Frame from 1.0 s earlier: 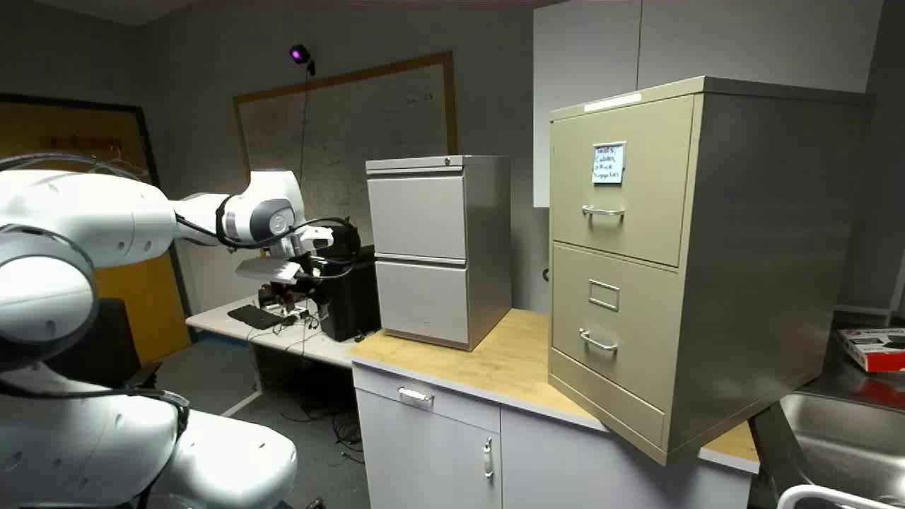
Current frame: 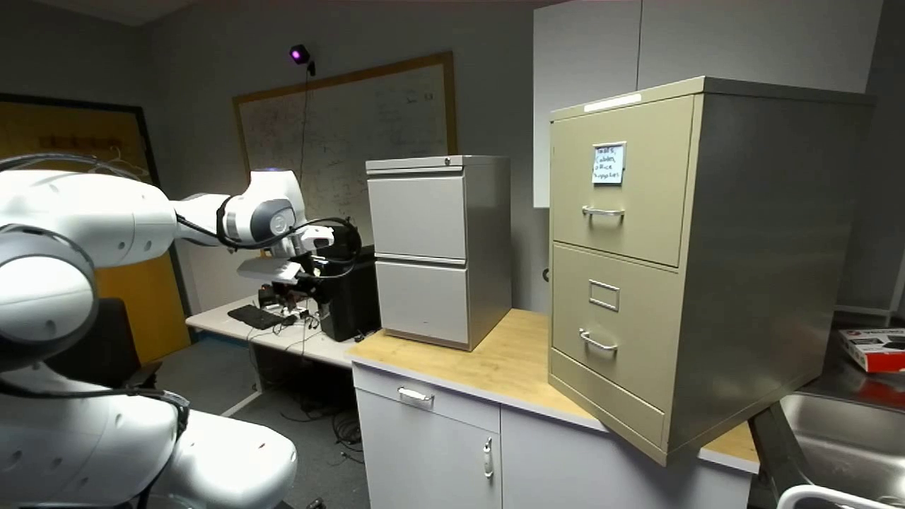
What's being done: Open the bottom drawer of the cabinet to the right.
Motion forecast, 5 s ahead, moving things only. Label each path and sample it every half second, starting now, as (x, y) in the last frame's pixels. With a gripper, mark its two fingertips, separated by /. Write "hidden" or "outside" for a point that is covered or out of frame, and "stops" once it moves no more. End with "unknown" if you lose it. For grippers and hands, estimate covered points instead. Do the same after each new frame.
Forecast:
gripper: (325, 313)/(295, 307) (350, 305)/(322, 297) (389, 301)/(365, 290) (448, 300)/(425, 281) (494, 327)/(477, 296) (517, 336)/(510, 299) (539, 351)/(536, 314) (566, 363)/(564, 326) (582, 363)/(582, 327) (592, 376)/(594, 339) (604, 378)/(608, 346)

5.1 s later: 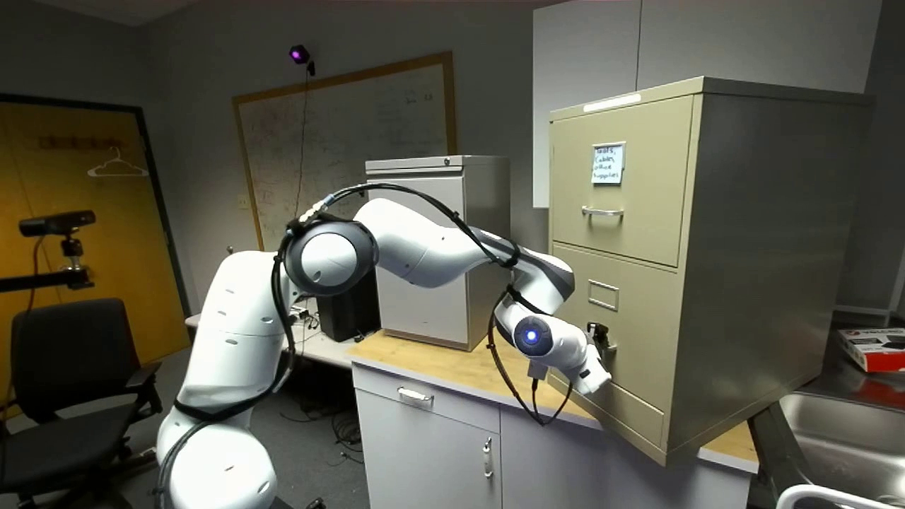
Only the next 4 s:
beige metal file drawer: (614, 327) (614, 327) (614, 327) (614, 327) (612, 327) (607, 330) (596, 336) (581, 344) (567, 351)
gripper: (604, 375)/(608, 346) (601, 350)/(602, 343) (599, 348)/(600, 345) (591, 345)/(591, 342) (590, 344)/(590, 342) (587, 345)/(586, 343) (566, 353)/(566, 350) (536, 364)/(536, 361) (505, 374)/(504, 371)

